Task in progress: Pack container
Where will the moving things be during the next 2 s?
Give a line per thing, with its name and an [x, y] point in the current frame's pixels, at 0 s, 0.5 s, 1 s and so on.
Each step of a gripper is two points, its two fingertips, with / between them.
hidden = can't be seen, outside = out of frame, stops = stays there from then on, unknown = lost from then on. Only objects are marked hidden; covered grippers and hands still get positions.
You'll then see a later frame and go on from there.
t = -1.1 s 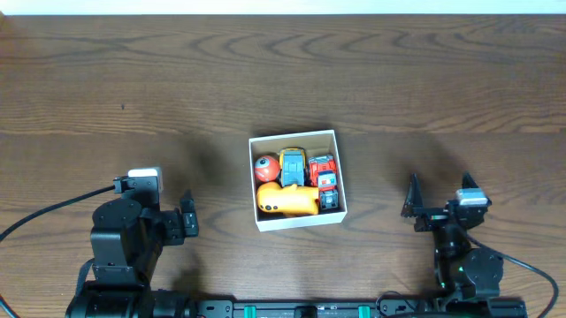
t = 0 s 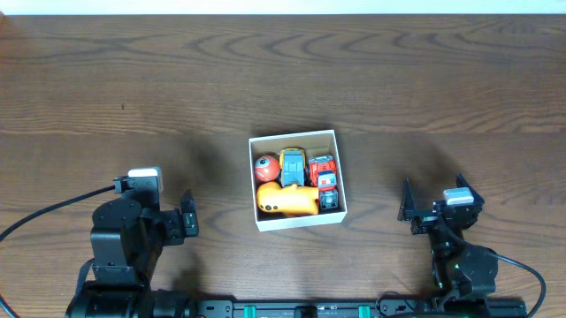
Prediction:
robot's left gripper: [136, 195]/[188, 193] [137, 210]/[188, 207] [141, 212]/[191, 210] [144, 176]/[193, 174] [150, 179]/[198, 179]

